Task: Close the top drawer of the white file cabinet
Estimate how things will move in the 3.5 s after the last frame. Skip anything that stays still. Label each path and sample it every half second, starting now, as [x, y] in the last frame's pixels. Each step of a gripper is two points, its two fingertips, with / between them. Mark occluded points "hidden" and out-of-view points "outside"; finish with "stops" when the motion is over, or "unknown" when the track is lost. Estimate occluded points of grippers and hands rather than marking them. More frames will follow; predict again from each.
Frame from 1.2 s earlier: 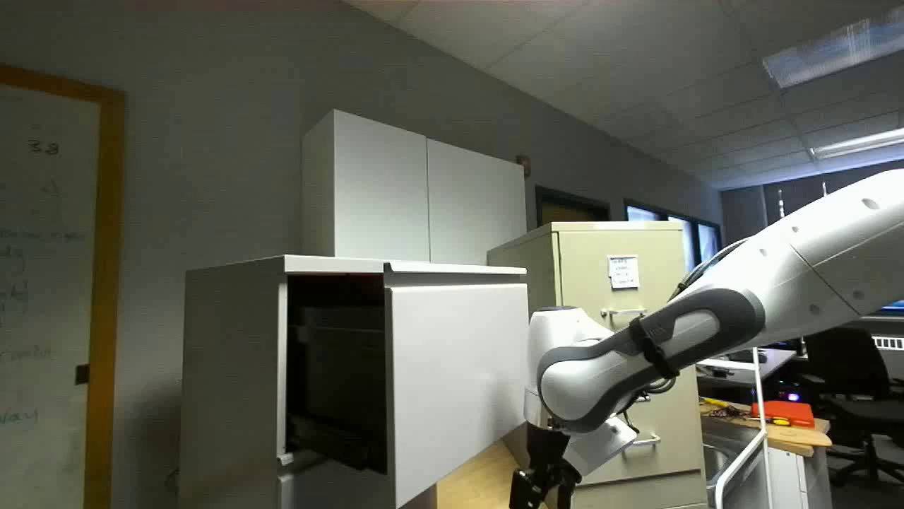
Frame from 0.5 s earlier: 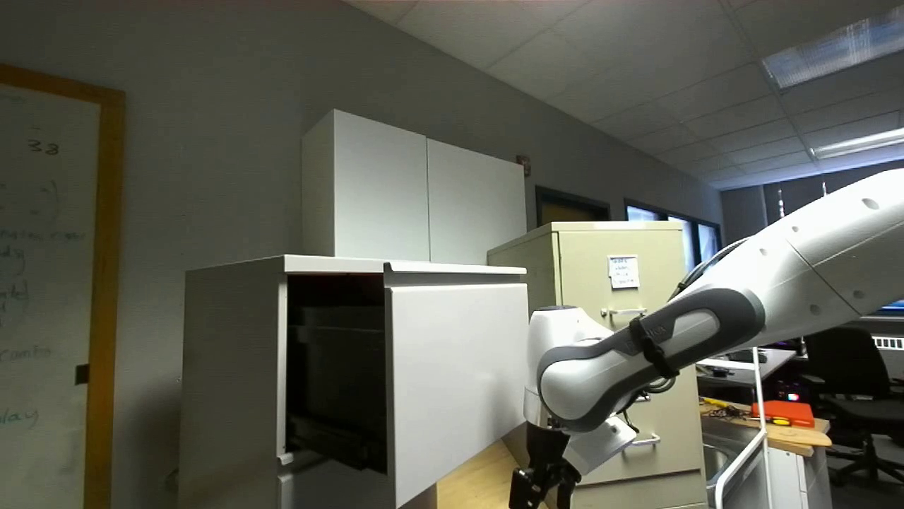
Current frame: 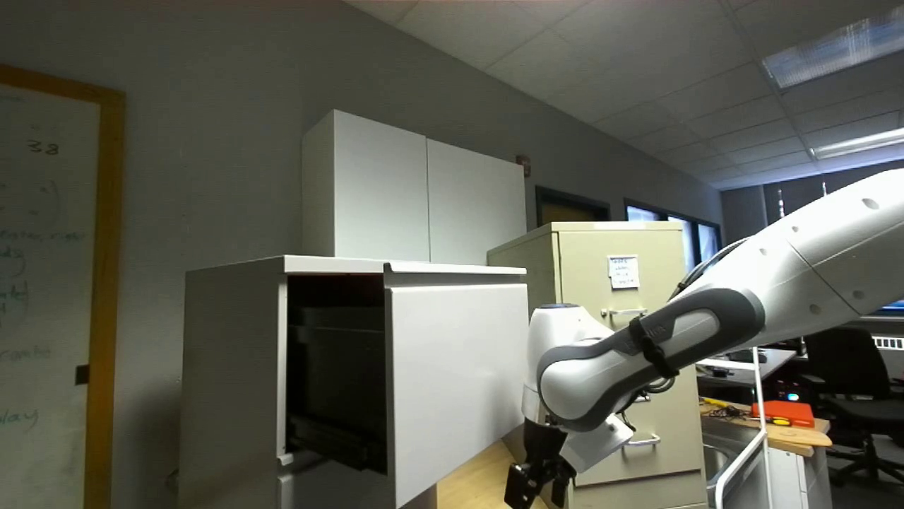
white file cabinet drawer: [412, 370] [412, 370] [412, 370] [412, 370] [407, 369] [396, 367] [381, 364] [364, 360]
gripper: [556, 506]/outside [537, 468]/[506, 488] [512, 437]/[498, 444] [499, 412]/[497, 413] [491, 384]/[489, 385] [464, 378]/[462, 378] [413, 373]/[411, 373] [367, 372]/[365, 372]

